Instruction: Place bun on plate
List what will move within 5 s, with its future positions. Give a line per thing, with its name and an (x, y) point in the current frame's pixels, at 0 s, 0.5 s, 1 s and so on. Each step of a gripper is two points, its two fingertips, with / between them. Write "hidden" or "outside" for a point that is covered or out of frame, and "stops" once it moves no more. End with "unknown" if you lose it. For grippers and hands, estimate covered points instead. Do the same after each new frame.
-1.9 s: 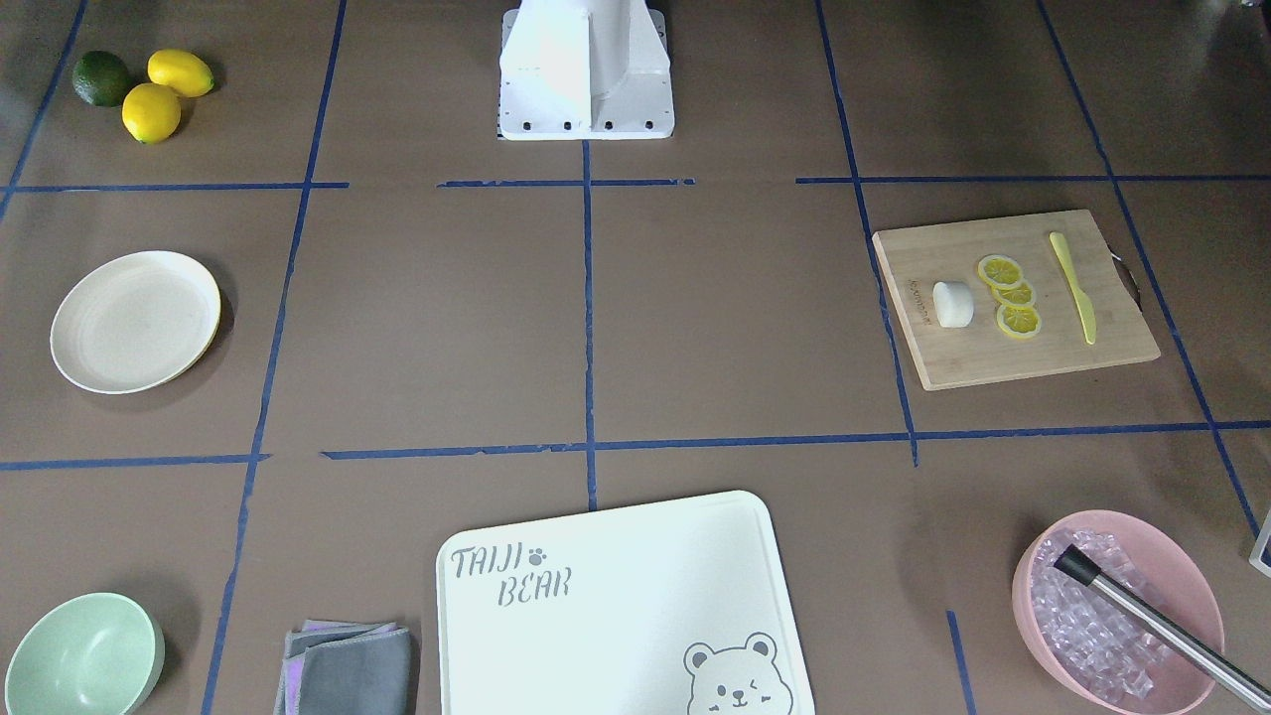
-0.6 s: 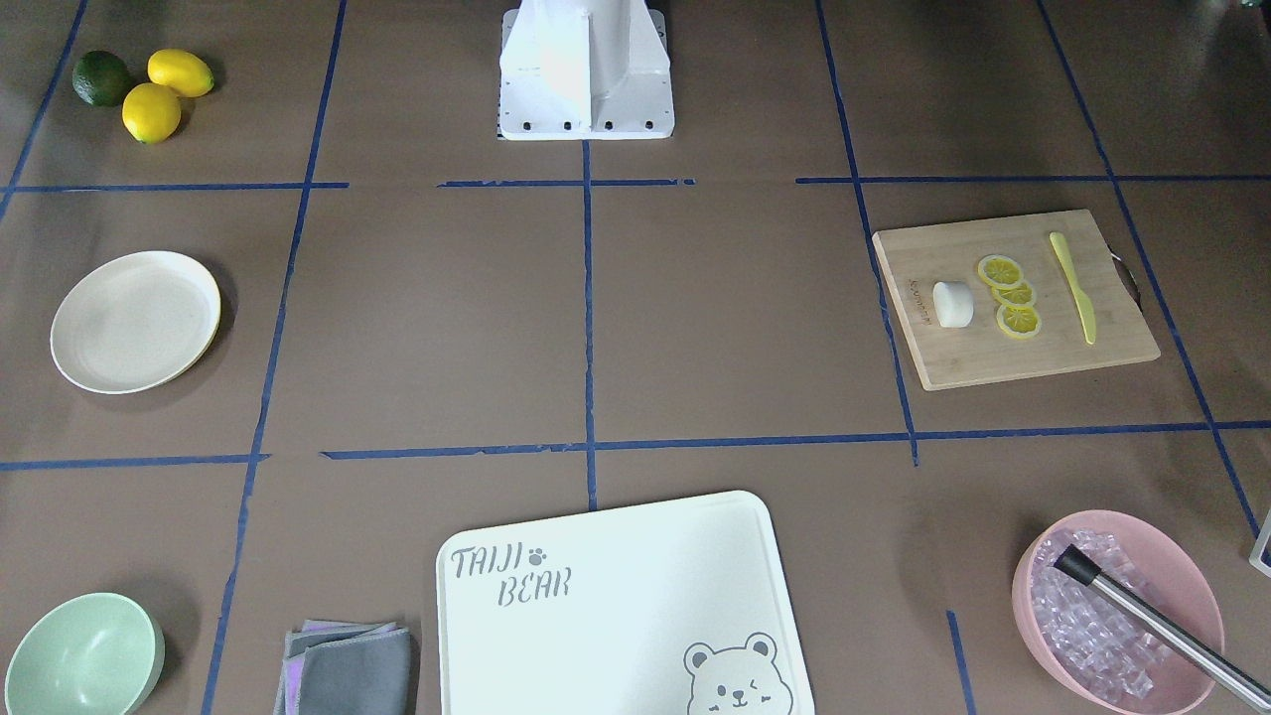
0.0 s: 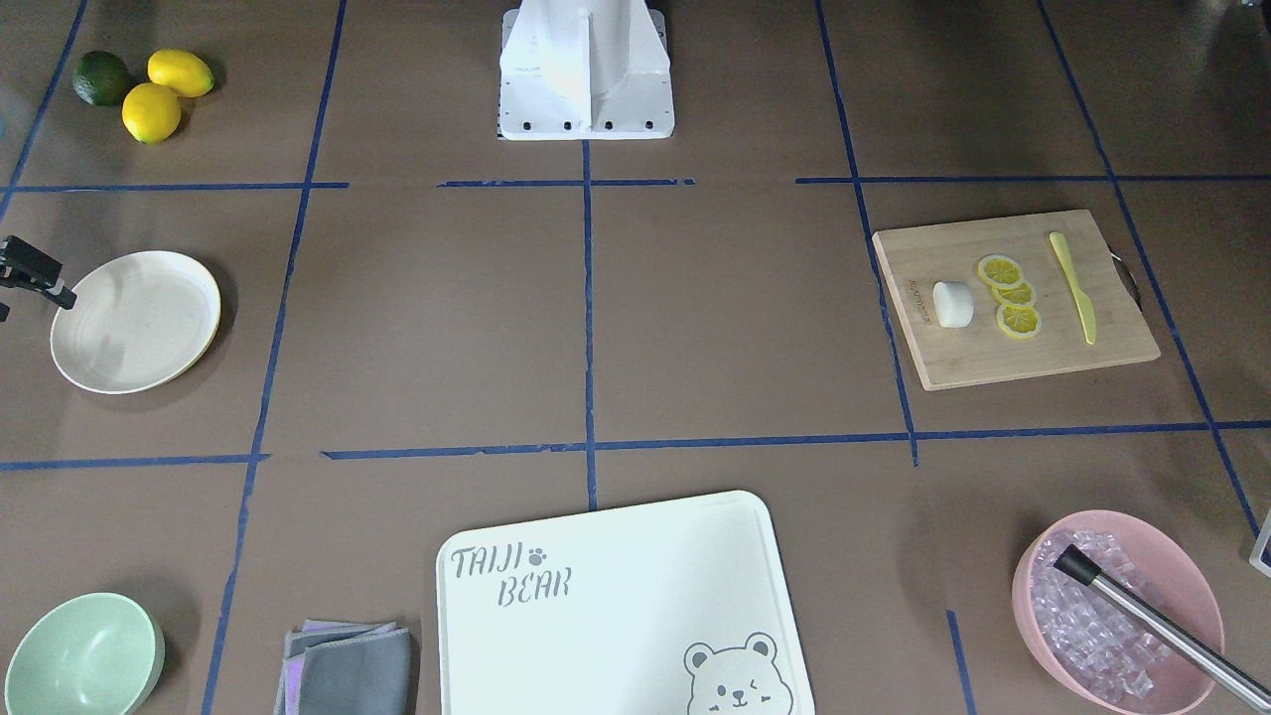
round white plate: (135, 322) (135, 322) (173, 325) (288, 335) (404, 346) (531, 336) (604, 328) stops
robot's right gripper: (39, 296)/outside (56, 303)/outside (48, 311)/(40, 312) (105, 323)/(102, 325) (298, 349)/(295, 350) (489, 332)/(486, 332) (529, 313)/(525, 314) (533, 319)/(482, 320) (376, 360)/(299, 363) (61, 367)/outside outside

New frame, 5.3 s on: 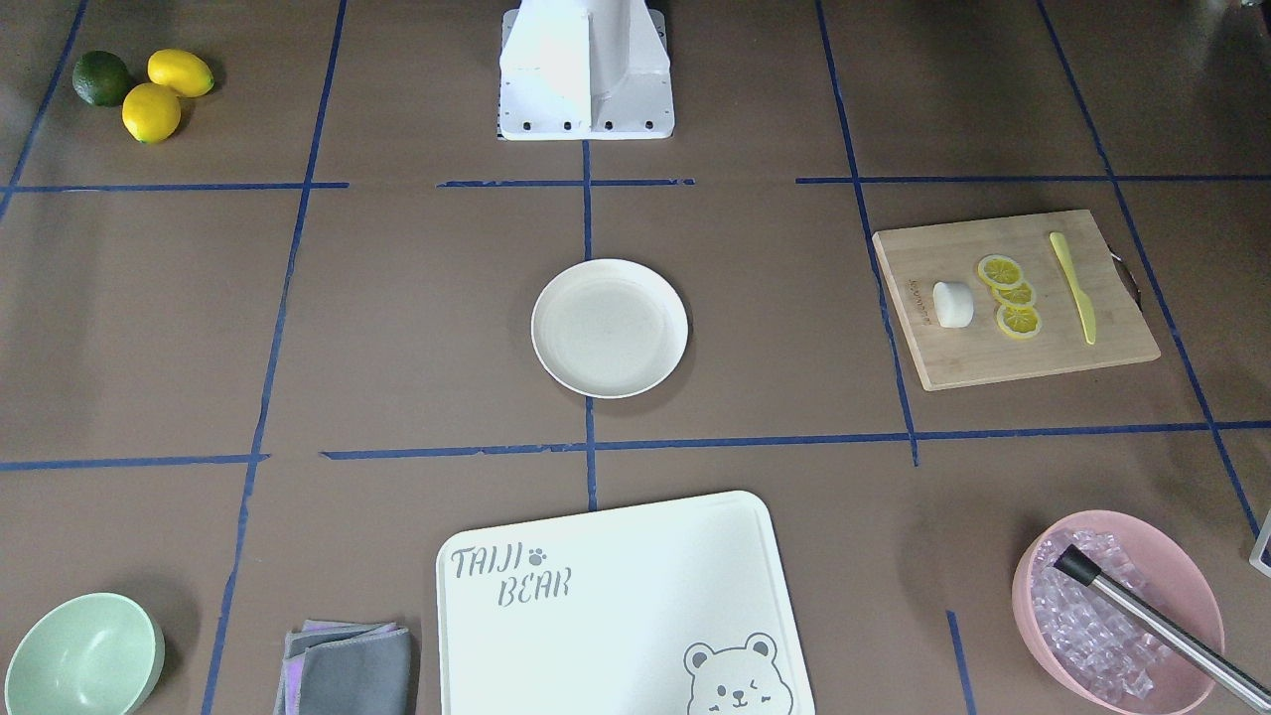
small white bun: (953, 304) (953, 304) (953, 304) (953, 304) (953, 304) (953, 304) (939, 306) hidden hidden (596, 336) (596, 336)
robot's left gripper: outside outside/(1247, 272) (1111, 285)/(1043, 273) (1009, 271)/(943, 268) (985, 288)/(922, 284) (966, 302)/(920, 297) (935, 302)/(921, 300) (813, 309)/(798, 309) (627, 320)/(610, 322) (610, 328)/(569, 331) (674, 319)/(603, 321)

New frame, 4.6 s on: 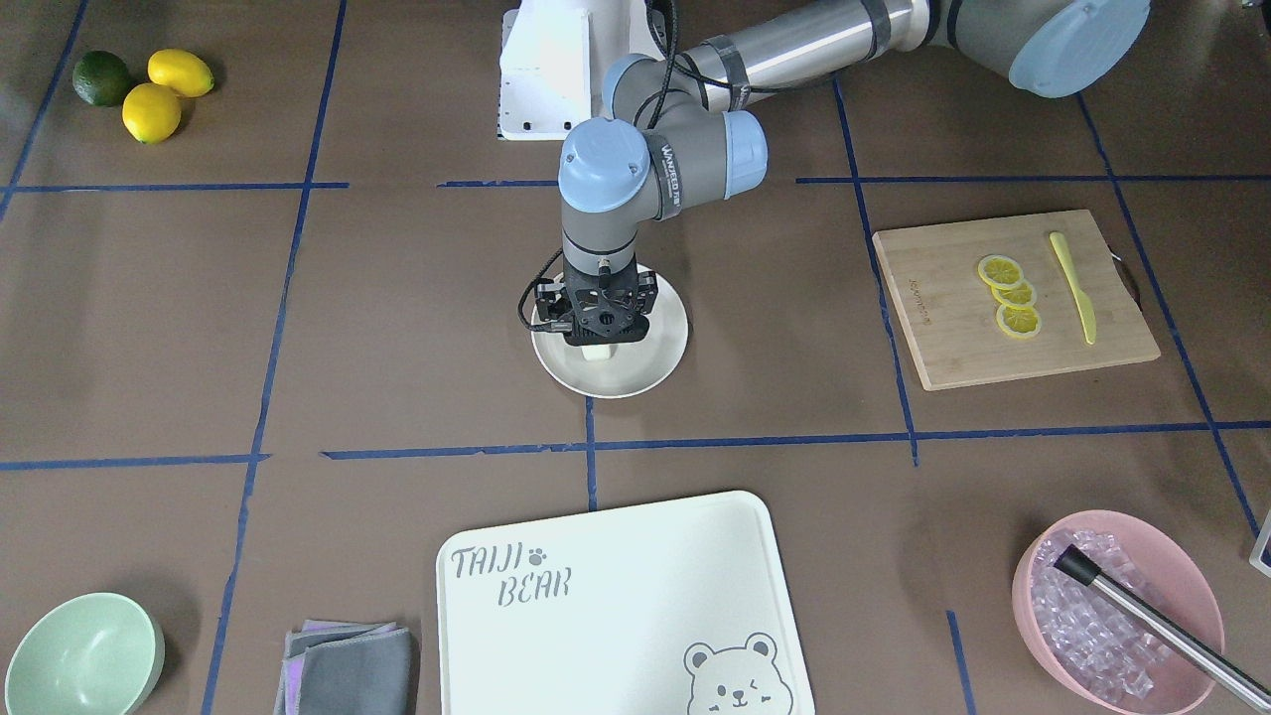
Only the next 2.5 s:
robot's left gripper: (614, 327)/(566, 331) (712, 317)/(641, 316) (1052, 330)/(971, 310) outside/(1269, 267) outside outside

